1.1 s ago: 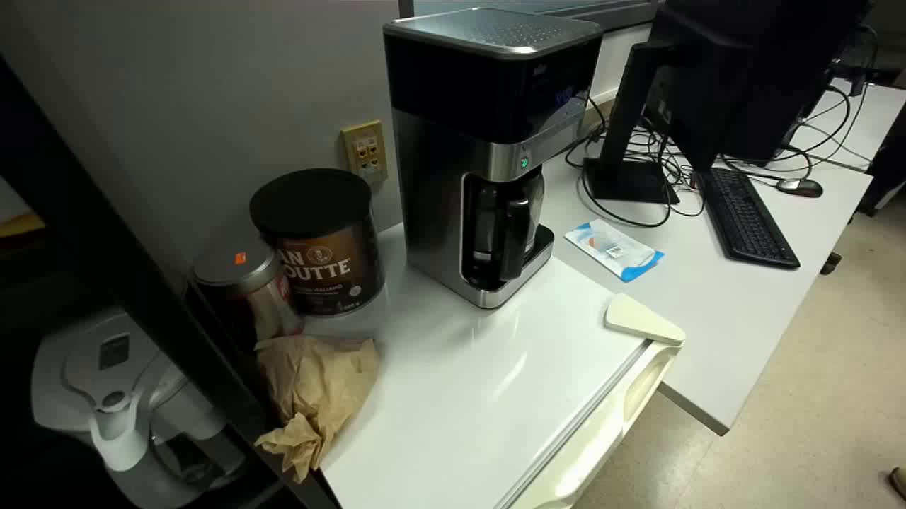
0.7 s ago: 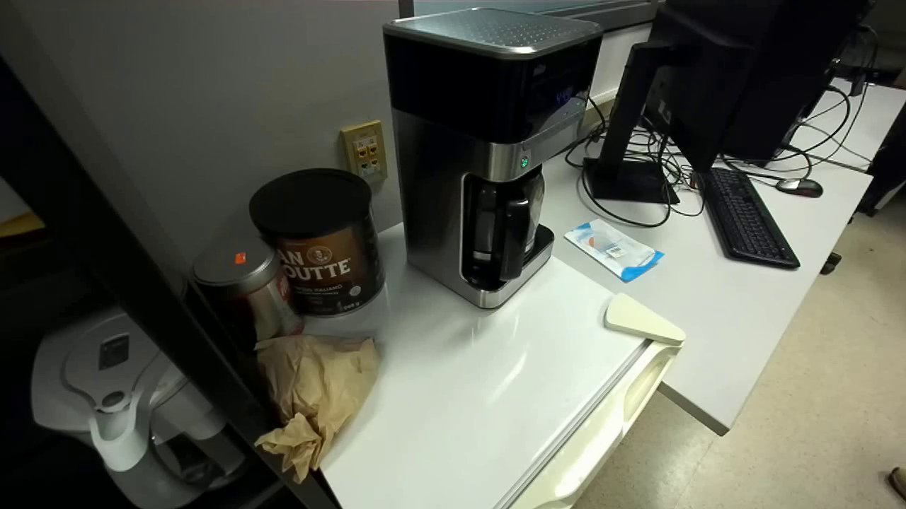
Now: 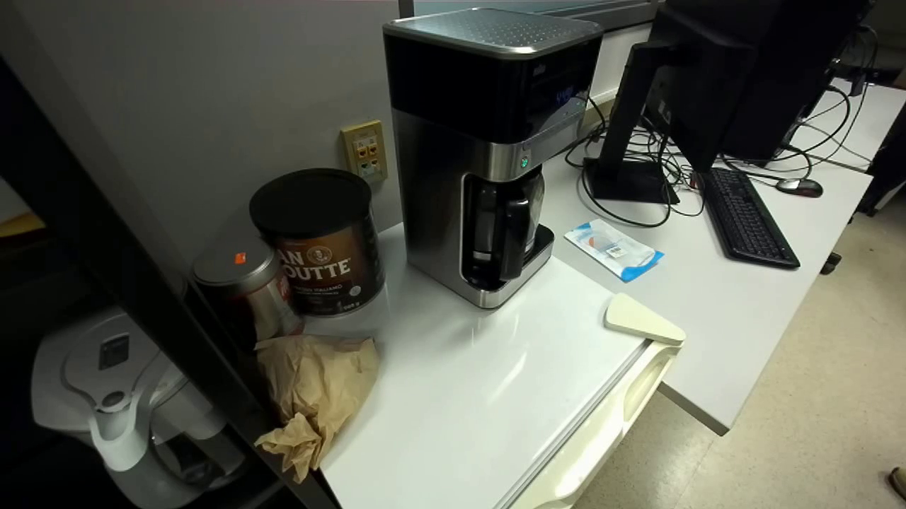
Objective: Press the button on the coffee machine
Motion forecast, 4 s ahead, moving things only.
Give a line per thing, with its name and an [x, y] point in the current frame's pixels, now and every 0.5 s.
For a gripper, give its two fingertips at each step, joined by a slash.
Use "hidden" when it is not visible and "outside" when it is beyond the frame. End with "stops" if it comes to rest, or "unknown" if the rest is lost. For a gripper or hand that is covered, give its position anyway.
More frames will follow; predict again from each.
gripper: outside outside [780, 125]/[777, 137] [658, 130]/[658, 130] [596, 120]/[596, 120] [571, 123]/[570, 124] [569, 133]/[569, 133] [617, 175]/[617, 175] [663, 183]/[663, 183]

